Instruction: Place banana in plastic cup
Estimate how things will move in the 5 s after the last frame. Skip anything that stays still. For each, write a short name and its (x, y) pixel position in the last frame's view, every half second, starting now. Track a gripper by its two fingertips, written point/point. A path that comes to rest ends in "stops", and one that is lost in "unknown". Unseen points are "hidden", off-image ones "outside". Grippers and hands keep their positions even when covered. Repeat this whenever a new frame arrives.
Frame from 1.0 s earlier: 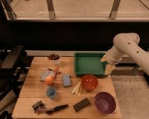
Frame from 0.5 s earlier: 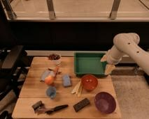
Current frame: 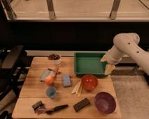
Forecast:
robot's right gripper: (107, 75)/(102, 62) (107, 75)/(102, 62) (107, 75)/(102, 62) (100, 73)/(93, 61) (90, 74)/(82, 63) (86, 78)/(78, 67) (83, 84)/(76, 73) (83, 86)/(76, 74) (81, 87)/(75, 76) (79, 89)/(74, 78) (79, 92)/(75, 81)

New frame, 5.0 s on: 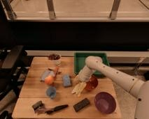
peeled banana: (78, 89) (78, 89) (77, 88) (75, 85) (70, 82) (62, 80) (59, 82) (53, 85) (47, 89) (45, 92) (45, 94)
robot's right gripper: (79, 92)/(75, 81) (78, 93)/(75, 84) (76, 89)/(75, 88) (76, 85)/(75, 84) (71, 80)/(70, 79) (61, 79)/(60, 78) (61, 79)/(61, 78) (53, 81)/(52, 80) (47, 86)/(46, 85) (44, 92)/(42, 91) (49, 95)/(38, 89)

